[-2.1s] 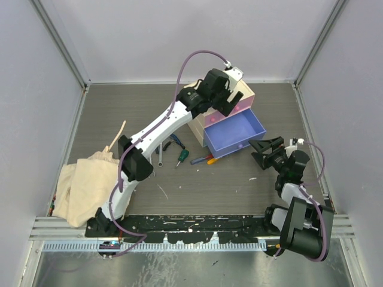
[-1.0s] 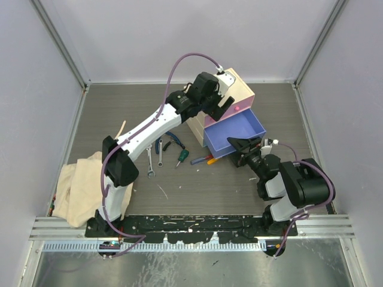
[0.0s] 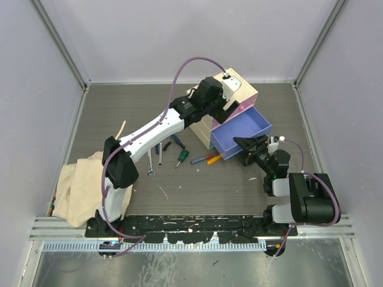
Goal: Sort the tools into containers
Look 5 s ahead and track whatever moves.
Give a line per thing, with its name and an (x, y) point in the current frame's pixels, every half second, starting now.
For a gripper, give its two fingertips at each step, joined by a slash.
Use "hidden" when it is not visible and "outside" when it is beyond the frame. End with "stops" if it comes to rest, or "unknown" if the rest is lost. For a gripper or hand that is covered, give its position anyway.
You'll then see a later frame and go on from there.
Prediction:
robot's left gripper: (210, 97)/(226, 113) (206, 99)/(221, 116) (208, 100)/(222, 117) (210, 101)/(223, 117) (210, 101)/(224, 117) (211, 101)/(225, 117) (204, 99)/(218, 115) (198, 95)/(213, 111) (190, 87)/(210, 100) (144, 108)/(162, 110) (150, 130)/(161, 130)
robot's right gripper: (235, 138)/(234, 149) (235, 139)/(234, 149) (239, 140)/(238, 150) (243, 140)/(243, 150) (246, 139)/(245, 149) (248, 138)/(248, 149) (256, 133)/(256, 145) (255, 132)/(261, 144) (254, 132)/(267, 141) (254, 135)/(267, 146) (250, 141)/(261, 149)

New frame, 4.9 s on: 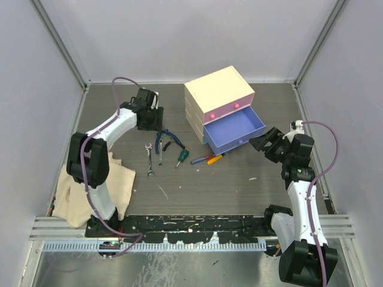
blue-handled pliers: (168, 138) (168, 138) (168, 138) (167, 137) (178, 137) (194, 137) (210, 136) (216, 136) (222, 137) (224, 136) (231, 130)
robot's left gripper: (149, 129)/(161, 129) (153, 134)/(162, 134) (156, 138)/(160, 138) (158, 139)/(160, 139) (156, 131)/(158, 131) (183, 140)/(185, 142) (206, 129)/(207, 131) (219, 128)/(220, 130) (221, 129)/(222, 132) (221, 128)/(222, 131) (207, 112)/(217, 128)
robot's right gripper: (251, 140)/(262, 148) (249, 143)/(259, 150) (248, 144)/(258, 151) (249, 144)/(259, 151) (251, 139)/(263, 145) (246, 130)/(260, 130) (244, 138)/(256, 137) (237, 138)/(244, 139) (230, 140)/(235, 141) (228, 138)/(231, 139) (236, 137)/(240, 139)

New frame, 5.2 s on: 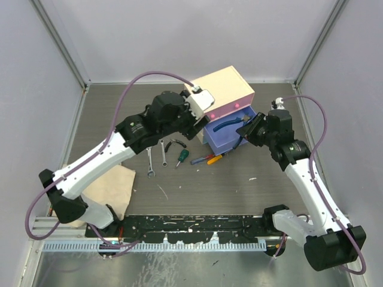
blue-handled pliers: (235, 128) (235, 126) (232, 122) (230, 120) (229, 120) (229, 127) stops
robot's left gripper: (191, 110)/(203, 125) (177, 116)/(190, 129) (170, 115)/(184, 127) (168, 114)/(183, 126) (167, 113)/(182, 125) (164, 112)/(180, 123) (162, 117)/(178, 125) (161, 132)/(175, 136) (166, 141)/(174, 144) (167, 145)/(173, 147) (166, 146)/(171, 148)
robot's right gripper: (238, 131)/(241, 133) (237, 129)/(240, 131) (234, 124)/(237, 127) (231, 123)/(234, 126) (229, 120)/(233, 125) (233, 117)/(238, 122) (238, 115)/(244, 120) (243, 129)/(250, 134) (240, 134)/(247, 139) stops

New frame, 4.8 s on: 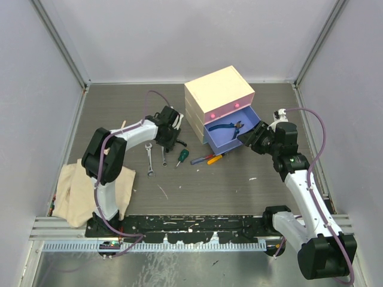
black-handled pliers: (175, 143) (173, 143) (172, 135) (183, 137) (192, 142) (194, 141) (196, 140) (208, 135) (225, 131) (237, 127) (235, 123)
robot's left gripper: (166, 146)/(172, 148) (167, 147)/(169, 147) (161, 136)/(163, 136) (173, 137)/(175, 138) (184, 144)/(185, 146) (186, 143)/(187, 144) (185, 140)/(190, 144) (174, 125)/(187, 133) (150, 110)/(166, 113) (145, 116)/(161, 119) (142, 117)/(158, 121)
robot's right gripper: (239, 137)/(245, 141) (239, 137)/(246, 141) (240, 133)/(247, 136) (209, 138)/(215, 138) (201, 141)/(209, 141) (198, 145)/(203, 145) (198, 145)/(201, 144) (207, 139)/(209, 139) (228, 139)/(231, 140) (241, 133)/(244, 134) (238, 127)/(240, 130)

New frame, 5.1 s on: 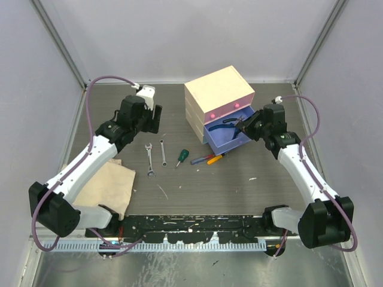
robot's left gripper: (141, 118)/(158, 122) (139, 116)/(157, 120) (139, 116)/(157, 120) (139, 116)/(157, 120) (142, 115)/(160, 119) (160, 86)/(178, 91) (188, 67)/(204, 72) (195, 75)/(208, 78) (201, 82)/(209, 84) stops
robot's right gripper: (238, 126)/(240, 128) (234, 121)/(235, 124) (231, 116)/(234, 120) (232, 114)/(237, 119) (242, 118)/(248, 123) (247, 139)/(254, 143) (247, 146)/(255, 150) (246, 148)/(254, 152) (248, 142)/(255, 147) (243, 141)/(250, 145) (239, 141)/(246, 146)

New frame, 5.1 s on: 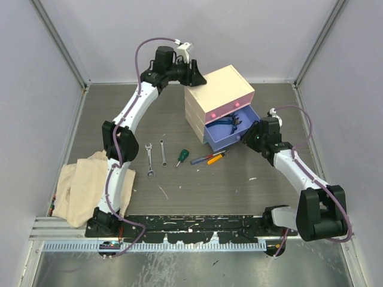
purple drawer: (232, 128) (229, 123) (226, 119) (222, 114) stops
blue-handled pliers: (227, 124) (224, 119) (222, 116) hidden hidden hidden hidden hidden hidden hidden hidden
black-handled pliers: (227, 118) (225, 114) (223, 111) hidden hidden hidden hidden hidden hidden hidden hidden
robot's left gripper: (202, 81)/(207, 83) (202, 81)/(208, 83) (202, 80)/(208, 82) (203, 81)/(209, 83) (203, 83)/(214, 87) (192, 68)/(206, 74) (205, 88)/(216, 97) (199, 102)/(211, 111) (210, 107)/(221, 116) (213, 107)/(224, 116) (206, 102)/(218, 112)
robot's right gripper: (240, 138)/(247, 142) (242, 127)/(249, 131) (235, 122)/(241, 127) (227, 118)/(233, 123) (237, 124)/(243, 129) (236, 139)/(243, 146) (230, 140)/(234, 145) (228, 140)/(231, 145) (225, 139)/(228, 144) (220, 140)/(222, 144) (216, 135)/(219, 139)

